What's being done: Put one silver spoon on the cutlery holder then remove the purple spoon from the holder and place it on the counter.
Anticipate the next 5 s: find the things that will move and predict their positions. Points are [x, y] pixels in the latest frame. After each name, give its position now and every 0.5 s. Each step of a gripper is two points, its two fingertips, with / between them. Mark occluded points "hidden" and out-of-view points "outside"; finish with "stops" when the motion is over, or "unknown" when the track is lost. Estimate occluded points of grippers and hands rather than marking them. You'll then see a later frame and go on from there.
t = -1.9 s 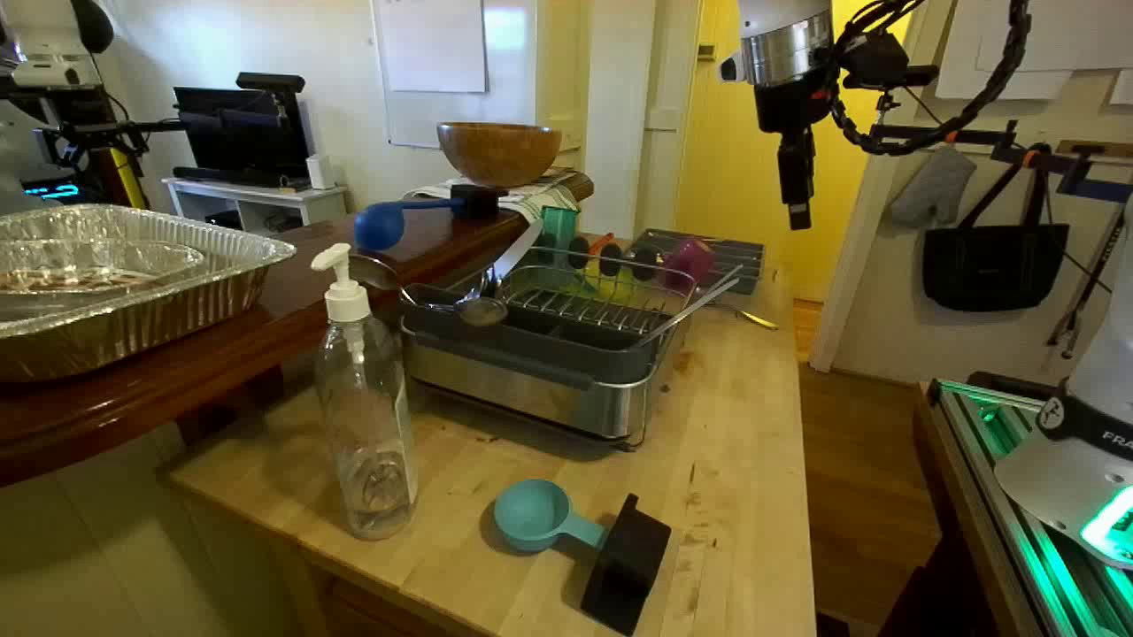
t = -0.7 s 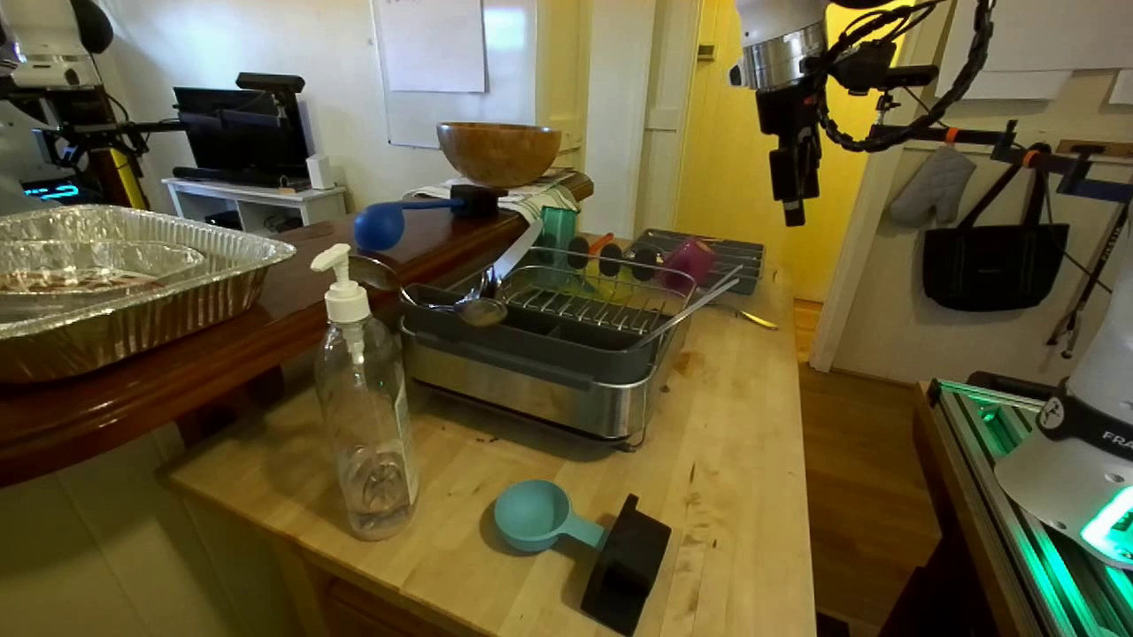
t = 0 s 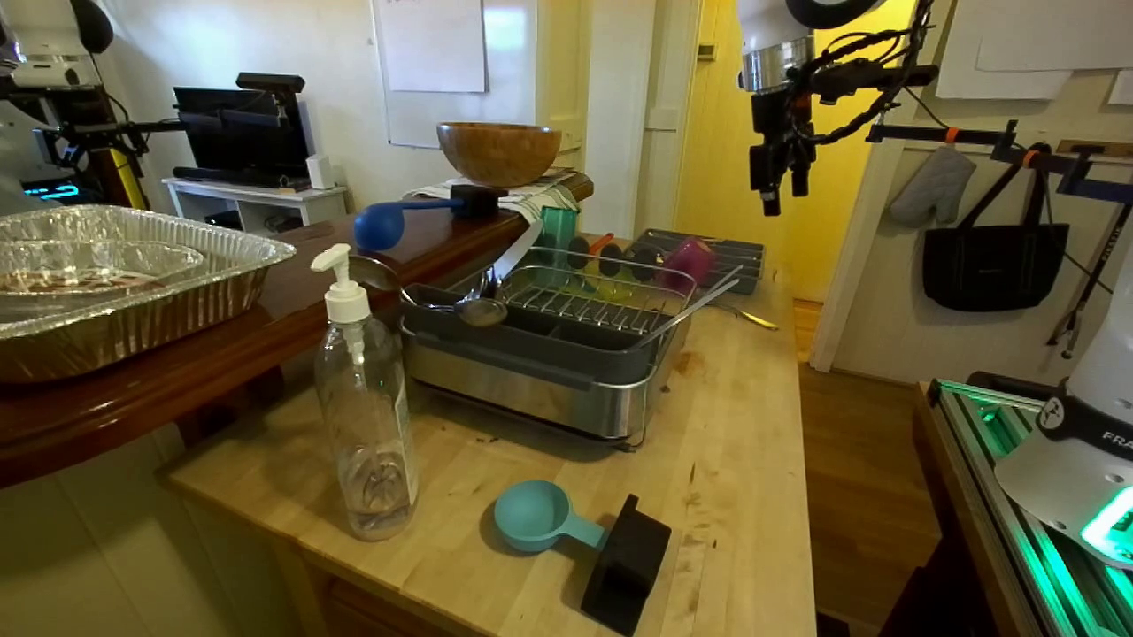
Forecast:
gripper: [800, 196]/[775, 215] [782, 188]/[751, 202] [776, 184]/[743, 198] [773, 187]/[739, 199] [764, 228]/[728, 238] [763, 241]/[726, 250] [767, 256]/[731, 265] [760, 283]/[723, 288] [748, 301]/[712, 302] [731, 311]/[711, 311] [723, 311]/[719, 311]

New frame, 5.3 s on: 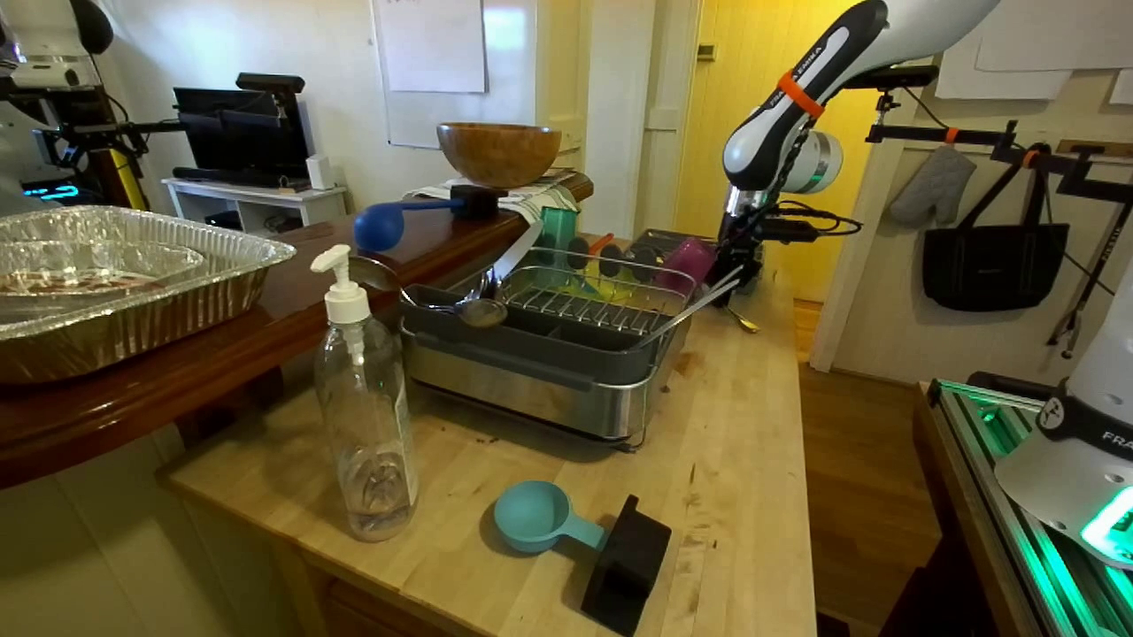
silver spoon: [729, 311] [734, 260] [735, 224] [722, 230] [700, 236] [679, 243] [669, 248] [669, 250] [669, 253] hidden hidden
gripper: [721, 307]/[718, 307] [730, 259]/[727, 260] [739, 223]/[736, 224] [723, 234]/[721, 236] [696, 238]/[694, 240] [680, 242]/[678, 244] [674, 243]/[673, 245] [679, 252]/[676, 257] [685, 232]/[674, 249] [704, 240]/[685, 258] [708, 245]/[686, 260]

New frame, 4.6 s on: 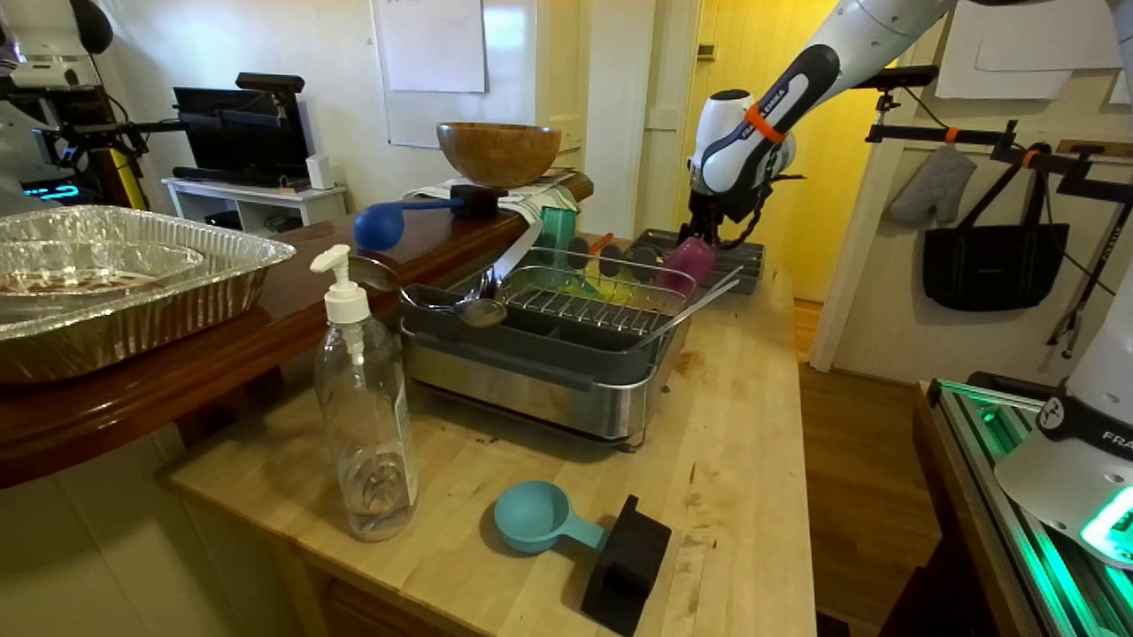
purple spoon: [692, 244] [692, 244] [692, 244] [692, 244] [690, 245] [684, 247] [677, 244] [679, 219] [687, 209] [702, 227] [722, 258]
gripper: [705, 243]/[686, 261] [709, 245]/[686, 259] [712, 240]/[685, 250] [712, 248]/[687, 258] [703, 258]/[686, 264] [692, 260]/[685, 263] [684, 258]/[679, 260] [686, 227]/[683, 228] [691, 216]/[688, 217] [712, 236]/[709, 237] [724, 278]/[722, 279]

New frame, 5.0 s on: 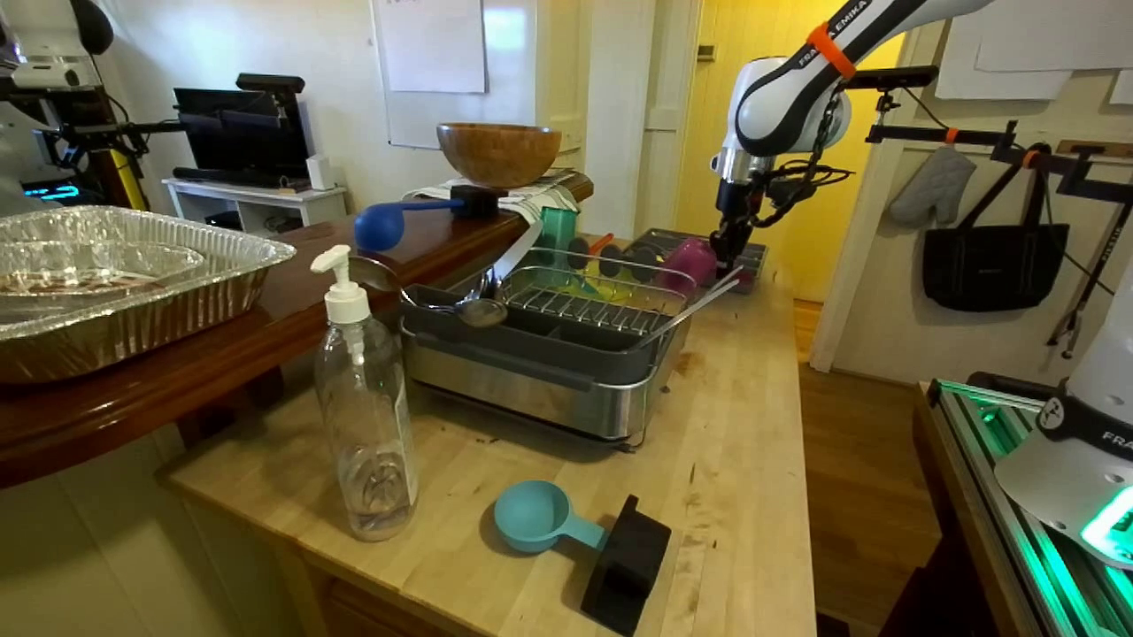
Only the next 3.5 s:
purple spoon: [722, 258] [724, 280] [729, 282] [724, 299] stops
gripper: [724, 278]/[722, 279] [727, 295]/[724, 298] [733, 291]/[720, 299] [738, 284]/[717, 295] [737, 281]/[716, 291] [734, 267]/[712, 277] [745, 238]/[724, 248] [759, 209]/[737, 218]

